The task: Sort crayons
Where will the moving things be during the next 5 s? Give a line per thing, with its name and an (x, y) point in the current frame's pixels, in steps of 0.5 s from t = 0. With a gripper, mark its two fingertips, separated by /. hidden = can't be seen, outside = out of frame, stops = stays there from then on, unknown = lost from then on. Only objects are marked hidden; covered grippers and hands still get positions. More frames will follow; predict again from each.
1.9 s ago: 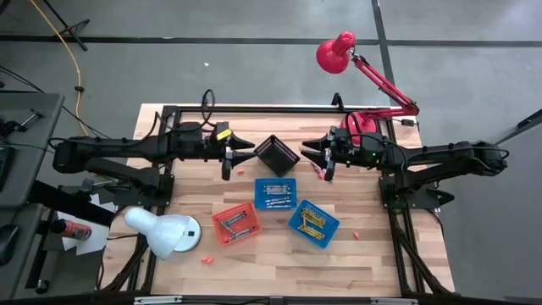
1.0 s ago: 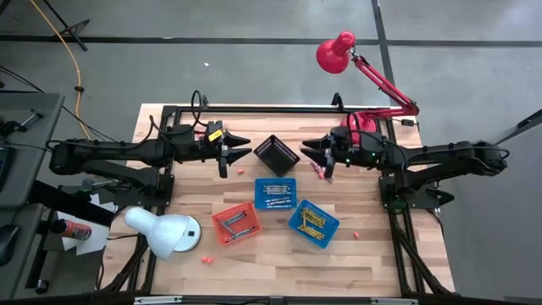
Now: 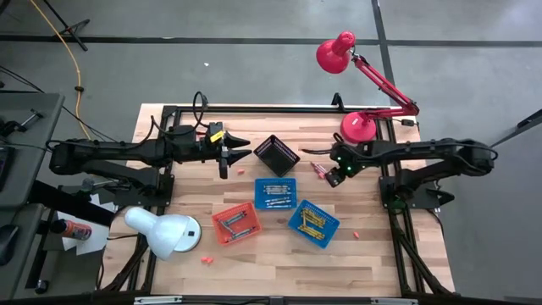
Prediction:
pale crayon: hidden hidden hidden hidden hidden hidden (340, 150) (339, 150) (333, 151) (327, 151) (305, 143)
robot's left gripper: (250, 143)/(252, 151) (250, 143)/(252, 151) (250, 144)/(252, 152) (249, 141)/(250, 149) (241, 134)/(242, 142) stops
robot's right gripper: (333, 177)/(339, 173) (329, 179)/(335, 175) (333, 174)/(335, 172) (333, 173)/(333, 173) (318, 141)/(318, 141) (333, 161)/(337, 158) (338, 160)/(345, 156) (338, 159)/(344, 155) (340, 162)/(345, 159) (341, 162)/(342, 161) (298, 148)/(298, 148)

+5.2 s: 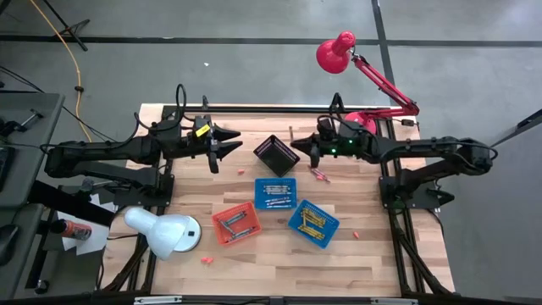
pale crayon: (291, 137) (290, 141) (289, 146) (289, 148) (289, 148) (283, 180) (281, 190) (279, 195) (277, 199) stops
robot's right gripper: (292, 144)/(292, 144) (290, 147)/(290, 147) (289, 151)/(289, 151) (289, 153)/(289, 153) (289, 153)/(289, 153) (283, 189)/(283, 189) (280, 194)/(280, 193) (281, 192)/(280, 188) (305, 189)/(305, 179) (319, 175)/(322, 169) (312, 143)/(314, 135)

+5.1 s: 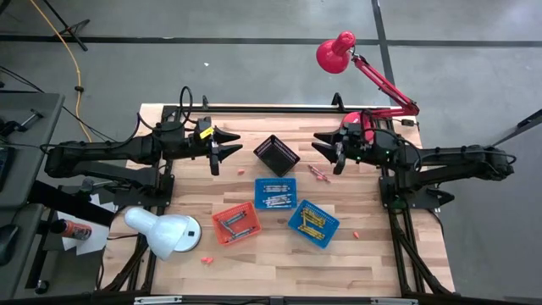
pink crayon: hidden hidden (206, 147) (206, 147) (206, 146) (208, 146) (209, 145) (244, 129) (255, 130) hidden hidden
robot's left gripper: (240, 137)/(242, 145) (240, 137)/(242, 145) (216, 135)/(223, 138) (200, 145)/(205, 150) (200, 147)/(206, 152) (199, 151)/(204, 155) (201, 154)/(201, 154) (239, 138)/(239, 138) (258, 137)/(258, 137) (264, 140)/(264, 140) (268, 158)/(268, 158)

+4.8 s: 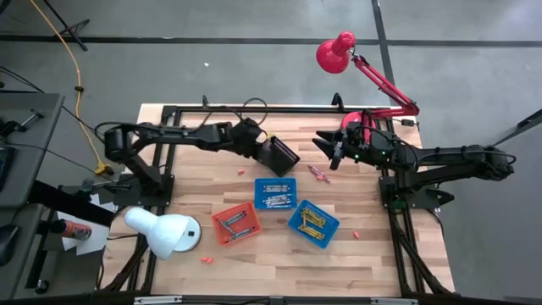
robot's left gripper: (265, 153)/(265, 153) (275, 156)/(275, 156) (273, 154)/(277, 156) (254, 125)/(256, 132) (243, 134)/(244, 140) (243, 134)/(244, 141) stops
robot's right gripper: (313, 139)/(317, 133) (313, 138)/(317, 133) (313, 139)/(317, 133) (314, 137)/(317, 131) (314, 137)/(317, 131) (314, 138)/(317, 132) (320, 167)/(326, 162) (326, 182)/(329, 174) (325, 182)/(328, 177) (328, 183)/(330, 178) (337, 182)/(337, 182)

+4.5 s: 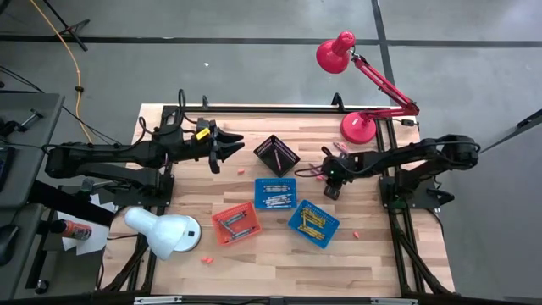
pink crayon: (318, 171) hidden hidden (271, 162) stops
robot's left gripper: (244, 137)/(245, 144) (244, 138)/(245, 144) (244, 138)/(245, 144) (244, 138)/(245, 144) (244, 138)/(245, 144) (244, 138)/(245, 144) (239, 123)/(243, 126) (213, 135)/(220, 138) (208, 139)/(214, 143) (210, 139)/(215, 142) (215, 135)/(221, 138)
robot's right gripper: (328, 183)/(330, 178) (337, 182)/(337, 182) (316, 151)/(316, 151) (302, 145)/(302, 145) stops

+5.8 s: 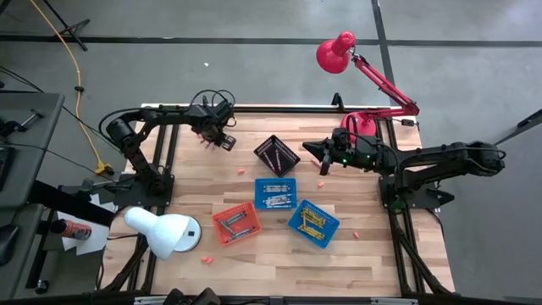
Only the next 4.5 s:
pink crayon: (217, 142) (226, 134) (243, 117) (246, 144) (246, 149) (246, 149) (246, 149) (250, 149) (266, 147) (274, 150)
robot's left gripper: (215, 142)/(218, 143) (226, 134)/(227, 134) (244, 116)/(244, 116) (247, 144)/(247, 144) (248, 149)/(248, 149) (248, 149)/(248, 149) (248, 149)/(248, 149) (249, 150)/(249, 150) (268, 147)/(268, 147) (277, 154)/(277, 154)

